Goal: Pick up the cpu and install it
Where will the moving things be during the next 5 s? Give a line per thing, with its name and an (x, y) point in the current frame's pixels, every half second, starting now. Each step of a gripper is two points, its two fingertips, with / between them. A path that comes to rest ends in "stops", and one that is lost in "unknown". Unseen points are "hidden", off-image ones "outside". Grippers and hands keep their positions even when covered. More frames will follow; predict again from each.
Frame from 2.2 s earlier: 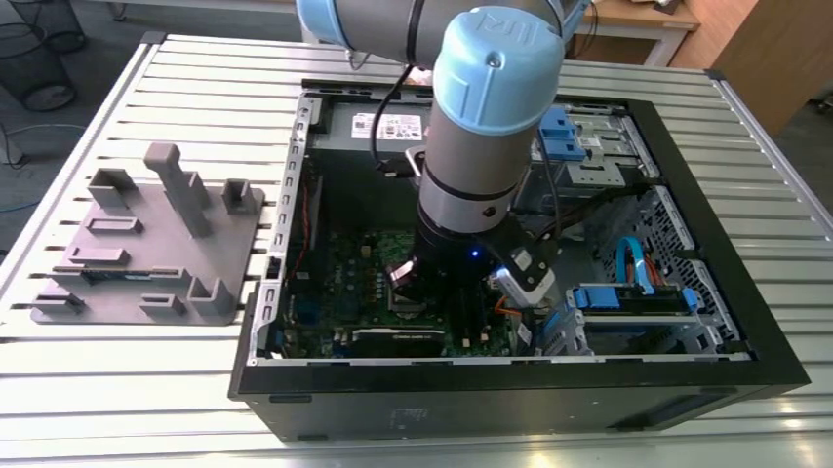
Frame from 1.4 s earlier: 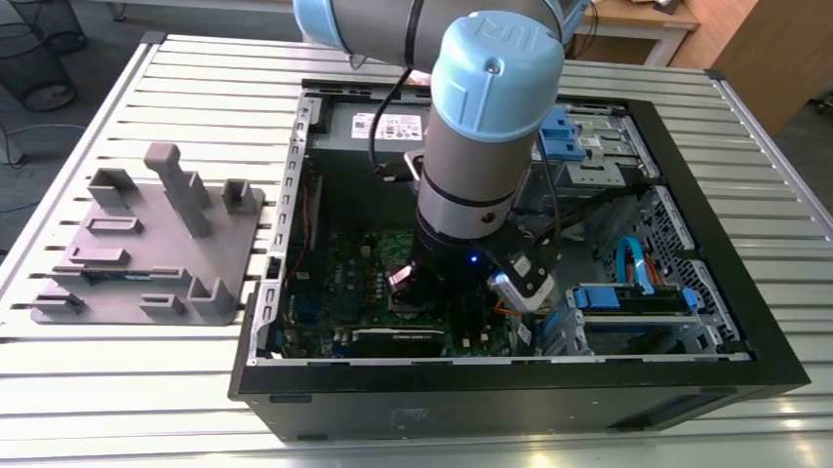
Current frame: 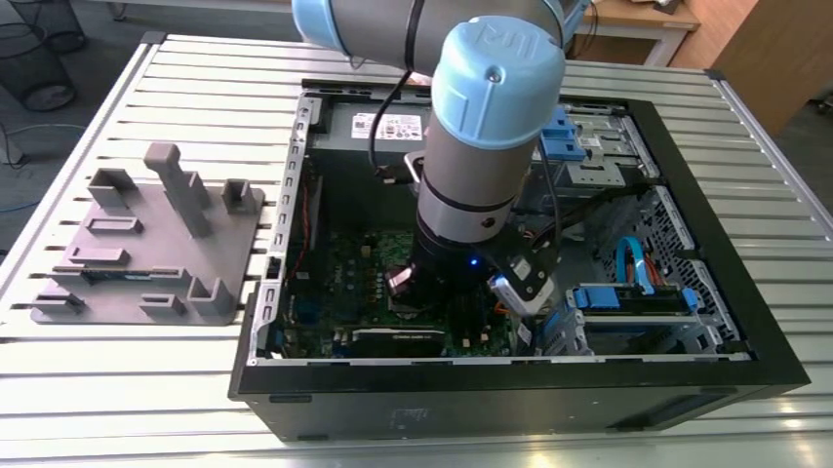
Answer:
gripper: (441, 316)/(441, 316) (441, 316)/(441, 316) (441, 316)/(441, 317) (441, 316)/(441, 317) (440, 315)/(440, 316) (441, 313)/(440, 313) (442, 308)/(441, 308) (442, 305)/(442, 306) (438, 304)/(437, 304) (430, 299)/(429, 300) (422, 293)/(421, 294)

